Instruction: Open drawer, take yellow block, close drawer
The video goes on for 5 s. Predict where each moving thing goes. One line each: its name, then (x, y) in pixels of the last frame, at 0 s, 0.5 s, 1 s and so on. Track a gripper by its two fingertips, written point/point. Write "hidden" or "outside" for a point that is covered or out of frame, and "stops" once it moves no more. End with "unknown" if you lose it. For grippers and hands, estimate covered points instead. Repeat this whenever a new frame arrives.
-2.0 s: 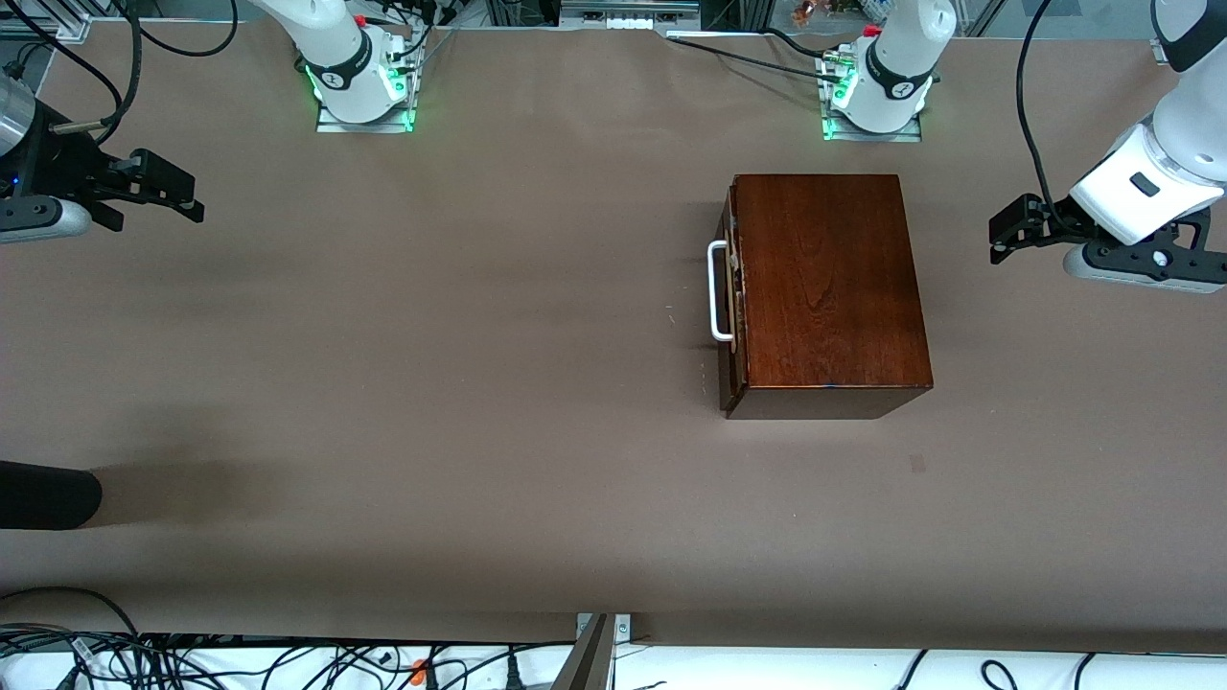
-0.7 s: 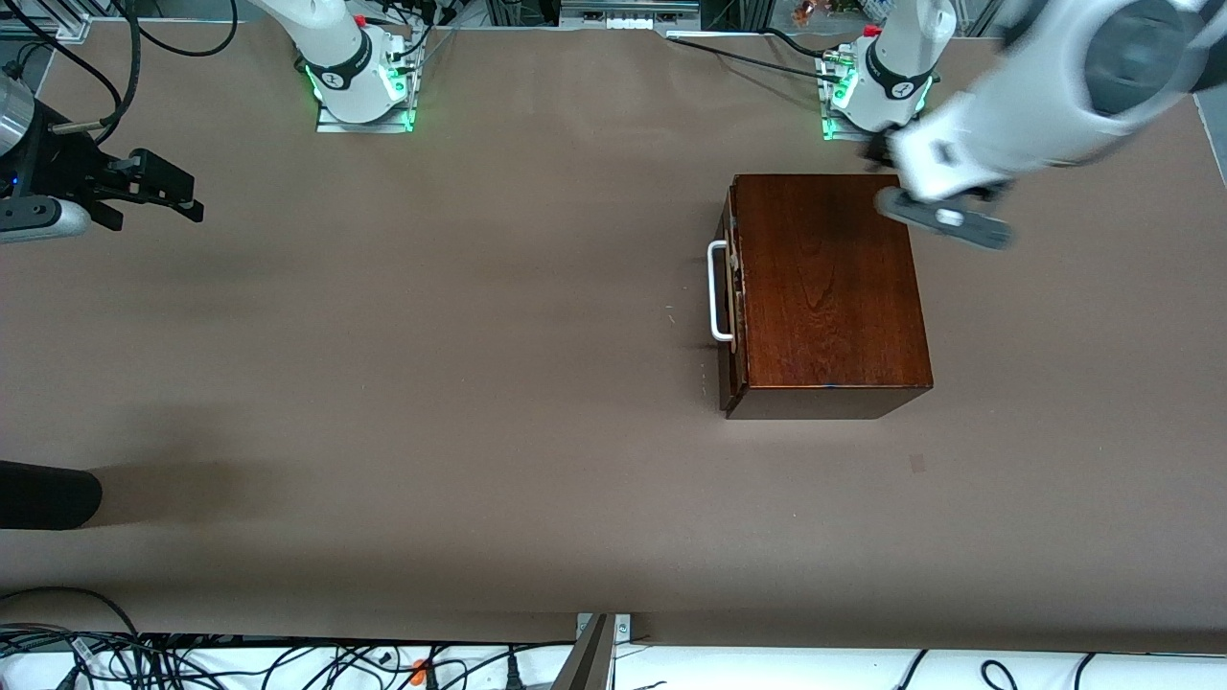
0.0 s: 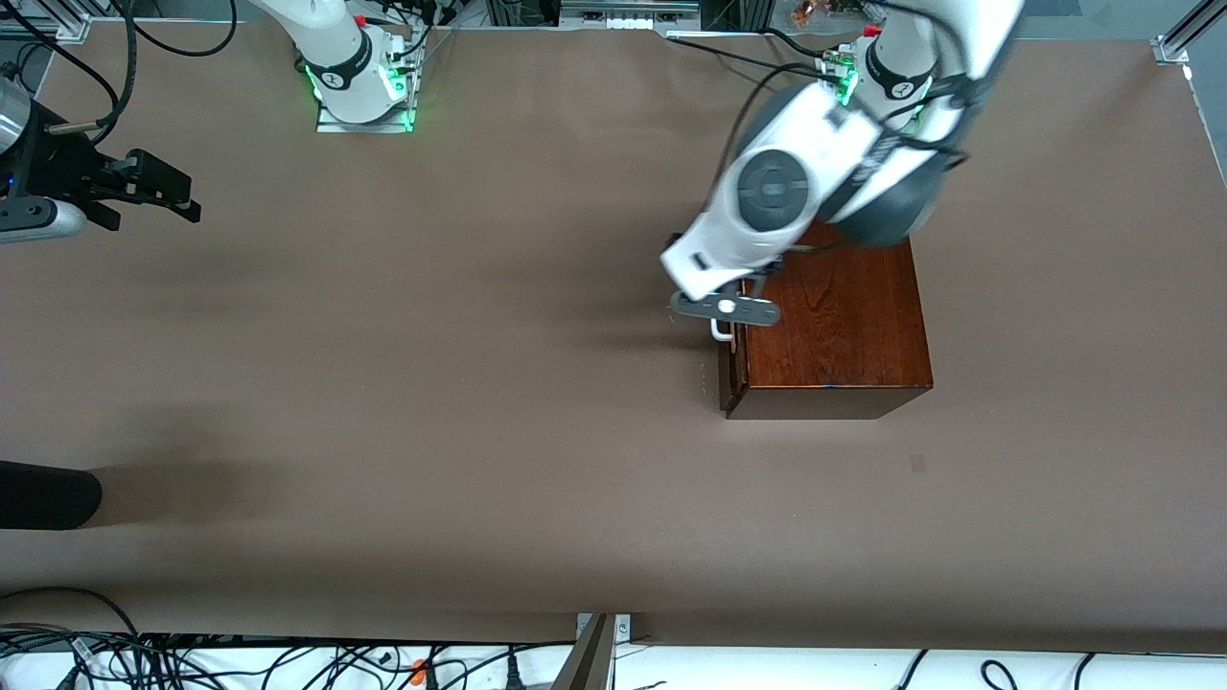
wooden drawer with white handle: (807, 293) (807, 293) (805, 293) (803, 293) (801, 293) (784, 293) (766, 293) (753, 293) stops
yellow block: hidden hidden hidden hidden hidden (732, 272) (718, 272) (705, 272) stops
robot's left gripper: (684, 261)/(743, 269) (671, 275)/(729, 279) (662, 285)/(715, 286) (669, 284)/(721, 284) (655, 282)/(706, 284) (634, 283)/(686, 286) (616, 281)/(669, 285) (607, 280)/(660, 284) (581, 273)/(635, 279) (627, 250)/(690, 248) (808, 267)/(884, 266)

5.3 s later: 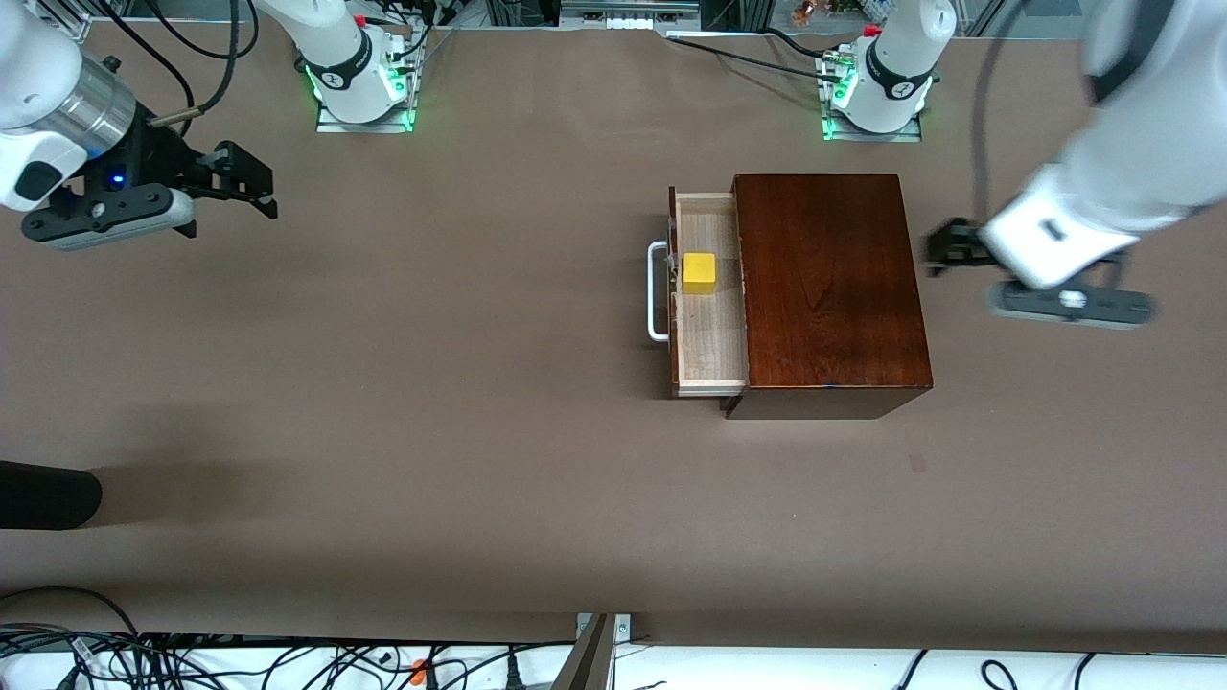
yellow block: (700, 272) (700, 272) (700, 272) (700, 272) (700, 272) (700, 272) (700, 272) (700, 272) (700, 274) (691, 274) (663, 266)
robot's left gripper: (930, 269)/(1010, 277) (992, 246)/(1071, 255) (986, 240)/(1065, 246) stops
robot's right gripper: (194, 230)/(268, 214) (318, 211)/(388, 178) (528, 204)/(578, 157) (644, 226)/(669, 177) (659, 252)/(671, 204) (686, 271)/(695, 225) (700, 291)/(706, 245) (697, 294)/(701, 248) (692, 297)/(695, 256) (689, 290)/(692, 263) (687, 276)/(690, 248)

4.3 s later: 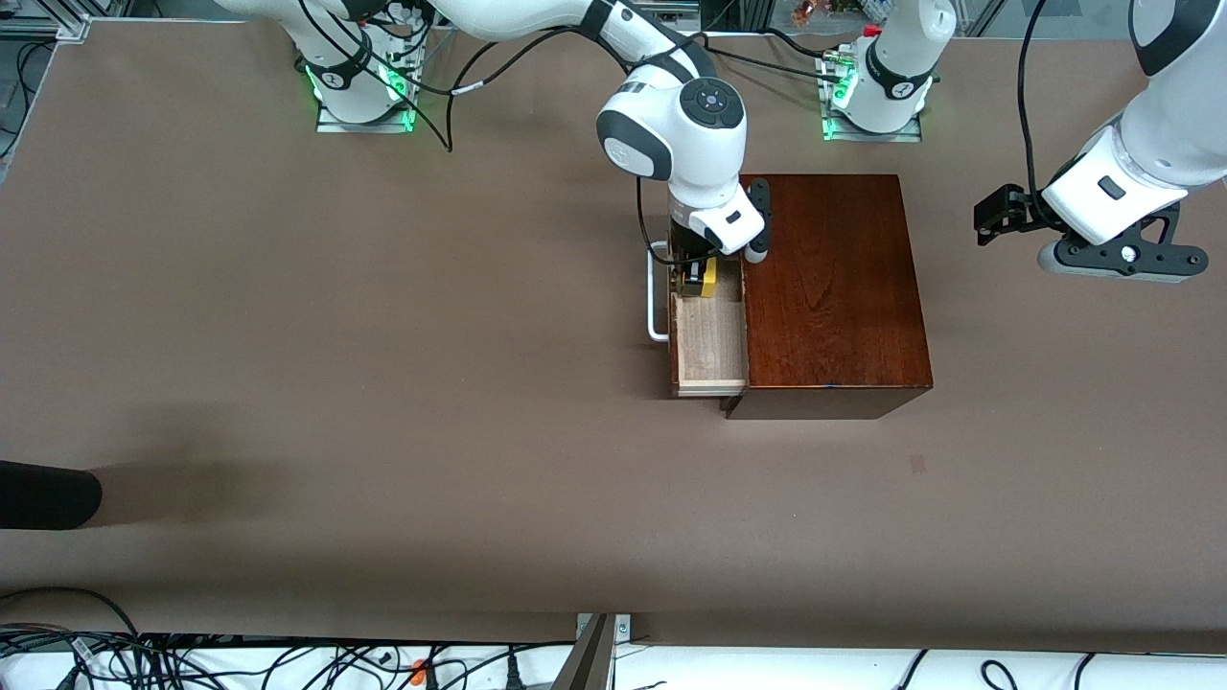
yellow block: (700, 276) (672, 269) (644, 261) (600, 263) (475, 308) (395, 335) (347, 341) (330, 328) (337, 329) (345, 334) (353, 340)
robot's right gripper: (691, 292)/(693, 265) (689, 285)/(691, 257) (682, 254)/(687, 224) (583, 275)/(599, 240) (446, 323)/(471, 288) (365, 342)/(396, 311) (311, 355)/(344, 328) (306, 320)/(339, 305) (314, 328)/(346, 321) (323, 333)/(354, 329) (338, 337)/(367, 336)

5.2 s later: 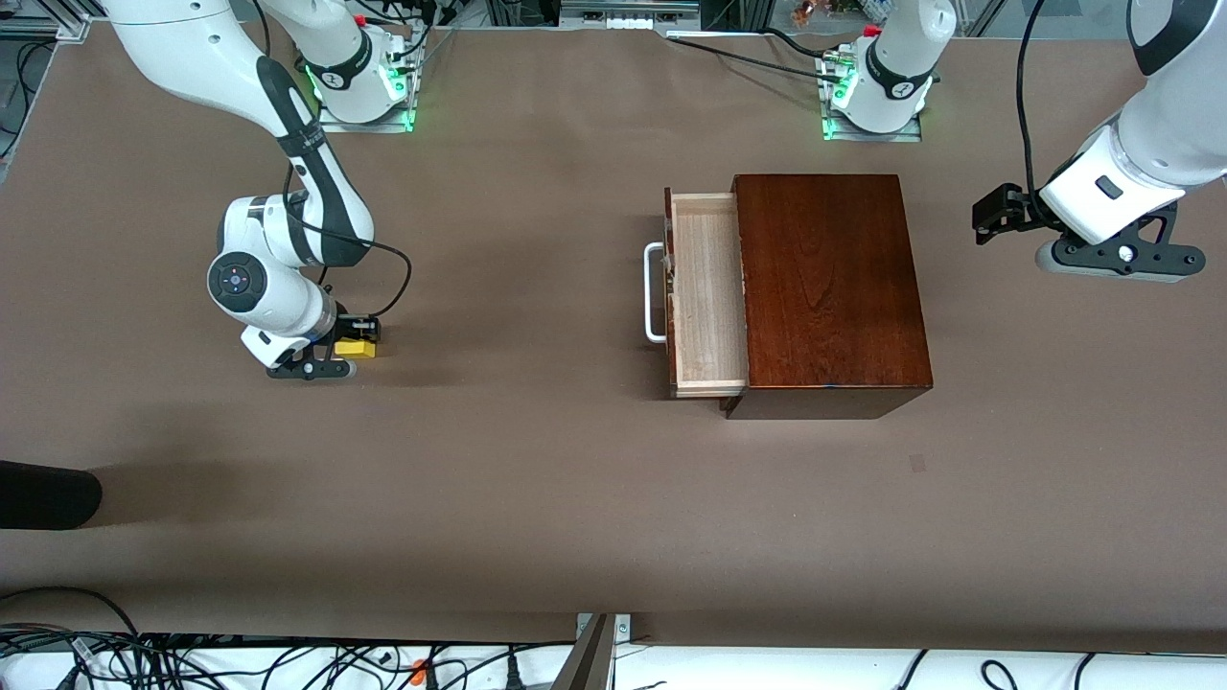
wooden drawer with white handle: (746, 293) (746, 293) (746, 293) (746, 293) (746, 293) (746, 293) (749, 293) (758, 293) (781, 293) (805, 293) (811, 293)
robot's left gripper: (981, 237)/(1060, 244) (981, 237)/(1059, 244) (979, 236)/(1057, 243) (867, 197)/(934, 230) (700, 195)/(728, 254) (621, 228)/(621, 284) (636, 250)/(629, 301) (657, 251)/(650, 302) (682, 253)/(677, 305) (707, 266)/(702, 319) (701, 265)/(697, 318)
robot's right gripper: (340, 338)/(369, 338) (322, 345)/(368, 345) (265, 323)/(323, 323) (200, 267)/(268, 263) (182, 273)/(252, 264) (152, 269)/(227, 260) stops

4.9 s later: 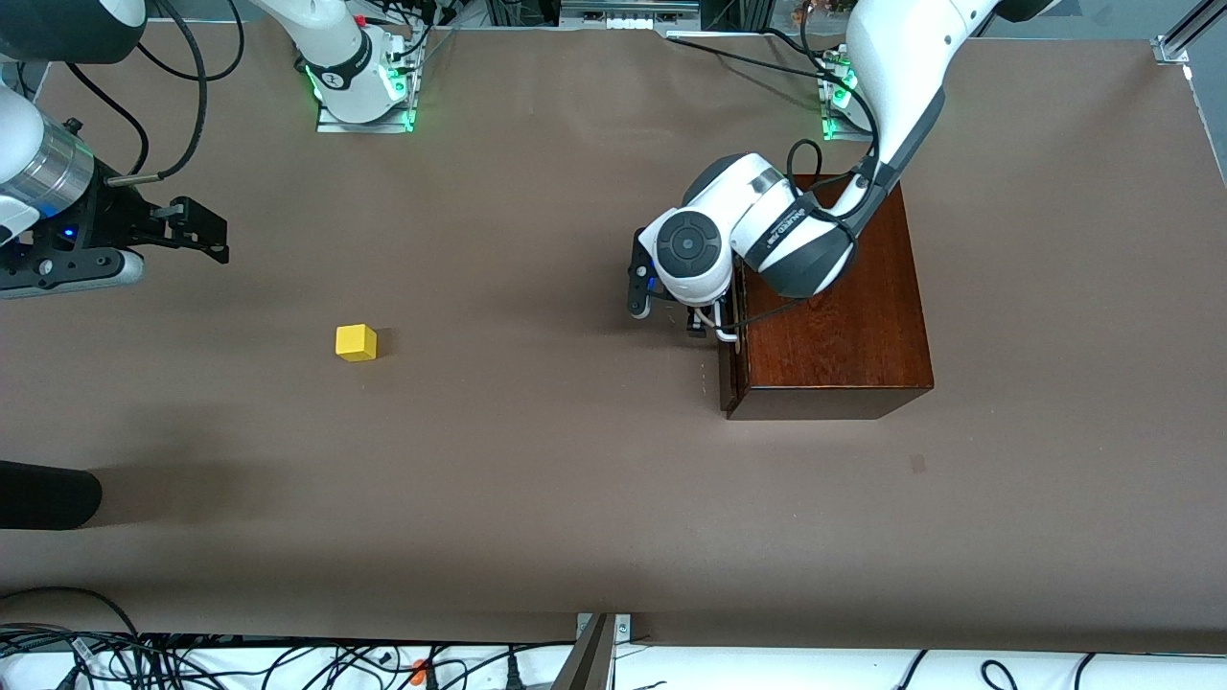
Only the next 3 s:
robot's left gripper: (704, 266)/(700, 319) (682, 246)/(704, 302) (767, 247)/(820, 294) (880, 285)/(953, 315) (1003, 293)/(1087, 307) (1019, 259)/(1099, 263) (1010, 253)/(1088, 256)

